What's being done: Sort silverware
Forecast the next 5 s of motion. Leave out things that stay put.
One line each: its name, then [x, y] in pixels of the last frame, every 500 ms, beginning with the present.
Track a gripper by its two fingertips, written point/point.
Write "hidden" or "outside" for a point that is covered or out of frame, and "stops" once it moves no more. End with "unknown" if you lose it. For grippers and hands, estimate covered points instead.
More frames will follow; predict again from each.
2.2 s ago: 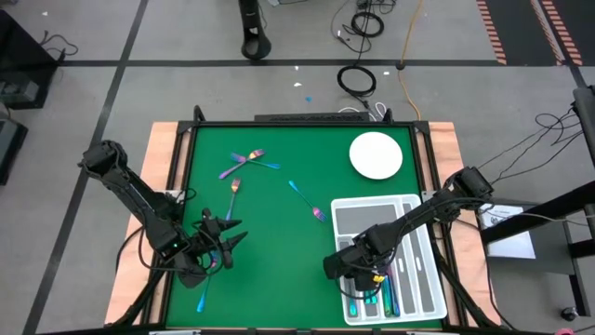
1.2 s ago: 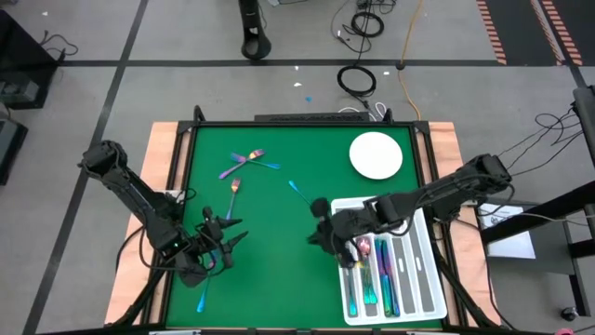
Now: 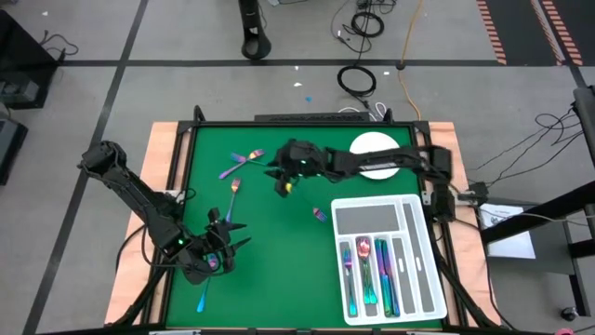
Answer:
iridescent fork with blue handle: [256, 161] [256, 161] [256, 161] [256, 161] [256, 161] [256, 160] [255, 159] [261, 155] [280, 161] [302, 191] [330, 232]
robot's left gripper: [247, 226]/[251, 238] [247, 227]/[250, 239] [226, 211]/[232, 221] [226, 212]/[232, 222] [226, 212]/[232, 222] [226, 212]/[232, 222] [226, 212]/[232, 222] [226, 212]/[232, 222] [227, 213]/[233, 223] [229, 211]/[234, 222] [235, 218]/[239, 230]
robot's right gripper: [265, 172]/[267, 166] [248, 161]/[251, 155] [254, 161]/[257, 155] [254, 164]/[257, 158] [257, 165]/[260, 159] [258, 164]/[259, 161] [258, 161]/[258, 160] [257, 153]/[257, 153] [286, 162]/[286, 162] [311, 191]/[311, 191] [331, 232]/[331, 232]

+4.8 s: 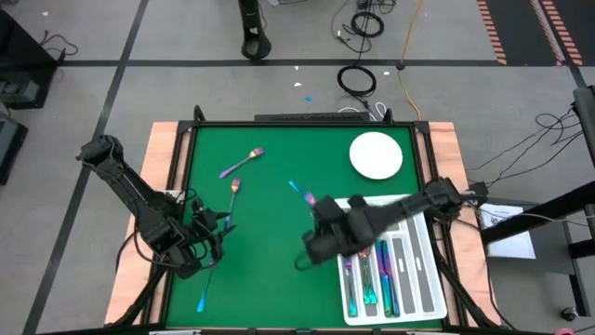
iridescent fork with blue handle: [321, 218] [345, 253] [348, 263] [348, 271] [350, 276] stops
robot's left gripper: [232, 214]/[237, 225] [237, 225]/[241, 237] [238, 231]/[241, 243] [238, 232]/[241, 244] [239, 234]/[241, 246] [239, 236]/[241, 248] [238, 236]/[241, 249] [238, 236]/[241, 248] [238, 236]/[241, 248] [239, 229]/[242, 241] [225, 216]/[232, 224]
robot's right gripper: [325, 216]/[325, 215] [346, 251]/[346, 251] [350, 267]/[350, 267] [349, 274]/[349, 274] [355, 281]/[355, 281] [353, 281]/[356, 280] [351, 281]/[358, 279] [353, 272]/[360, 270] [342, 249]/[349, 246] [316, 218]/[322, 213] [284, 208]/[288, 202]

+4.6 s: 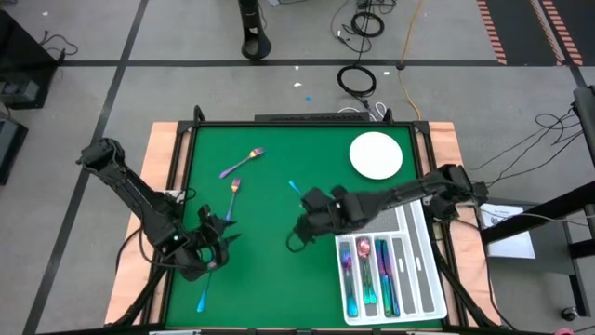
iridescent fork with blue handle: [207, 282] [207, 282] [207, 282] [207, 282] [209, 282] [211, 280] [229, 274] [243, 265] [252, 256] [258, 250] [264, 244]
robot's left gripper: [237, 223]/[241, 234] [225, 222]/[232, 231] [217, 250]/[224, 258] [207, 263]/[216, 270] [209, 270]/[218, 277] [212, 273]/[213, 275] [232, 270]/[232, 270] [246, 267]/[246, 267] [260, 248]/[260, 249] [266, 240]/[266, 240] [267, 239]/[267, 240]
robot's right gripper: [307, 212]/[313, 207] [283, 216]/[288, 210] [287, 246]/[291, 239] [289, 259]/[292, 251] [289, 262]/[292, 255] [290, 267]/[293, 259] [291, 272]/[294, 264] [276, 281]/[279, 273] [267, 261]/[271, 253] [265, 252]/[270, 245] [260, 246]/[265, 239]

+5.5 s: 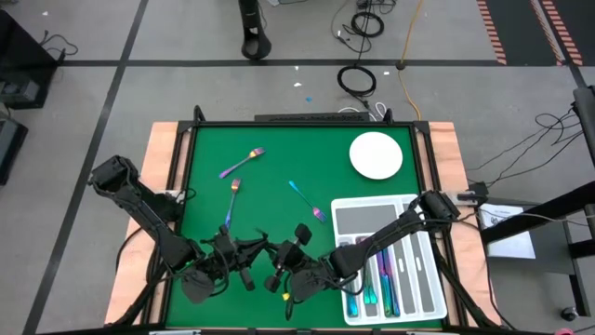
iridescent fork with blue handle: [266, 244] [268, 245] [316, 240] [343, 245] [365, 227] [351, 248] [347, 267] [349, 266] [351, 270] [351, 276] [351, 276]
robot's left gripper: [267, 240]/[268, 240] [266, 239]/[270, 247] [237, 247]/[242, 261] [226, 249]/[231, 264] [224, 254]/[228, 269] [227, 252]/[232, 266] [237, 238]/[241, 252] [230, 212]/[236, 224] stops
robot's right gripper: [263, 242]/[263, 242] [265, 243]/[265, 243] [312, 230]/[312, 230] [343, 248]/[343, 248] [360, 231]/[360, 231] [345, 253]/[345, 253] [342, 272]/[342, 272] [342, 271]/[342, 271] [346, 275]/[346, 275] [349, 281]/[349, 281] [348, 281]/[349, 280]

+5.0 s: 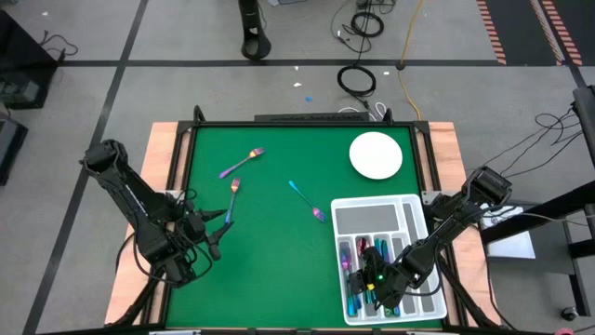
robot's left gripper: [228, 210]/[234, 222] [228, 210]/[234, 222] [228, 211]/[234, 223] [228, 213]/[234, 224] [228, 213]/[234, 225] [225, 205]/[231, 217] [225, 195]/[233, 204] [222, 195]/[230, 203] [231, 207]/[238, 217] stops
robot's right gripper: [348, 281]/[349, 280] [347, 281]/[350, 280] [346, 280]/[348, 279] [337, 271]/[339, 269] [309, 243]/[310, 240] [301, 206]/[303, 203] [294, 157]/[295, 154] [259, 147]/[260, 144] [253, 147]/[254, 142] [288, 173]/[290, 167] [301, 197]/[304, 191]

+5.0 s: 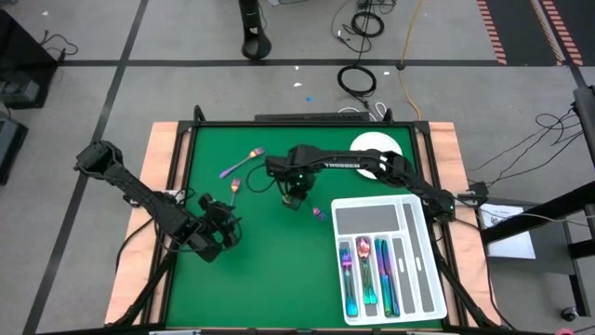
iridescent fork with blue handle: [308, 201] [308, 201] [308, 201] [303, 202] [291, 205] [305, 222] [332, 245] [358, 255] [352, 270] [350, 276] [350, 276]
robot's right gripper: [301, 197]/[304, 191] [308, 201]/[311, 196] [308, 205]/[311, 199] [308, 203]/[308, 202] [286, 203]/[286, 202] [308, 217]/[308, 217] [316, 239]/[316, 239] [364, 258]/[364, 258] [355, 269]/[355, 269] [349, 277]/[349, 277] [351, 272]/[351, 272]

